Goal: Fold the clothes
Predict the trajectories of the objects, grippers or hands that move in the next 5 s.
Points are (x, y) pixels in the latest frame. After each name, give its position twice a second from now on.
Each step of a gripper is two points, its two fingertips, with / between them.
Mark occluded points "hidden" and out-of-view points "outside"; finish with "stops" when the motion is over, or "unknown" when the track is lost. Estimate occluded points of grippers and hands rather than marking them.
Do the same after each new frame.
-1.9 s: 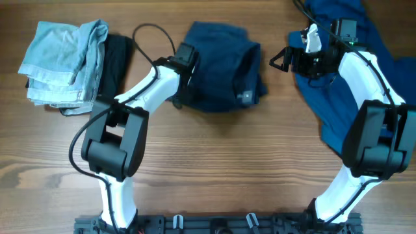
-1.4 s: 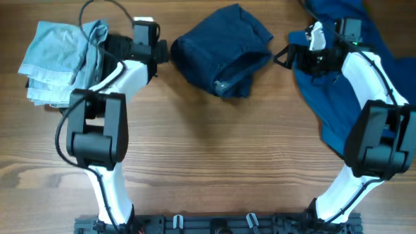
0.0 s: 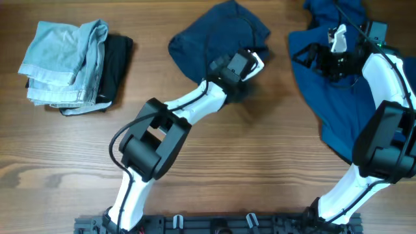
dark blue folded shorts: (220, 47) (202, 31) (182, 34) (156, 23) (97, 14) (73, 14) (70, 34) (73, 60) stops
robot's left gripper: (227, 60)/(244, 83) (199, 54)/(199, 54) (185, 50)/(185, 51) (147, 7)/(147, 7) outside outside (37, 42)/(37, 42) (42, 78)/(74, 87) (53, 66)/(78, 52) (50, 36)/(84, 30) (57, 57)/(86, 51)
robot's right gripper: (294, 58)/(312, 68) (294, 58)/(312, 69) (294, 59)/(312, 69) (294, 58)/(312, 69) (292, 59)/(310, 69) (288, 60)/(306, 70) (281, 58)/(300, 69) (282, 56)/(300, 67) (281, 56)/(300, 67) (282, 54)/(300, 65) (282, 53)/(300, 64)

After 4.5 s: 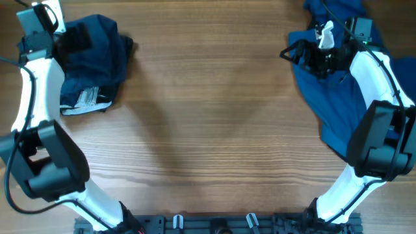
robot's left gripper: (50, 36)/(84, 30) (57, 57)/(86, 51) (30, 36)/(66, 28) (76, 46)/(114, 44) (113, 68)/(148, 69) (114, 68)/(149, 69) (114, 68)/(148, 69) (84, 59)/(130, 66) (113, 101)/(150, 110) (115, 117)/(150, 125) (113, 122)/(148, 127)
robot's right gripper: (282, 54)/(300, 65) (282, 53)/(300, 64) (284, 47)/(302, 57) (315, 36)/(346, 43) (326, 50)/(361, 58) stops

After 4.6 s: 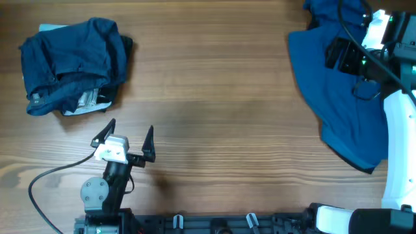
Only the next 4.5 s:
robot's right gripper: (327, 50)/(362, 58) (327, 50)/(362, 58) (327, 50)/(362, 58) (327, 60)/(370, 62) (311, 100)/(350, 95) (299, 117)/(334, 112) (292, 122)/(324, 117) stops

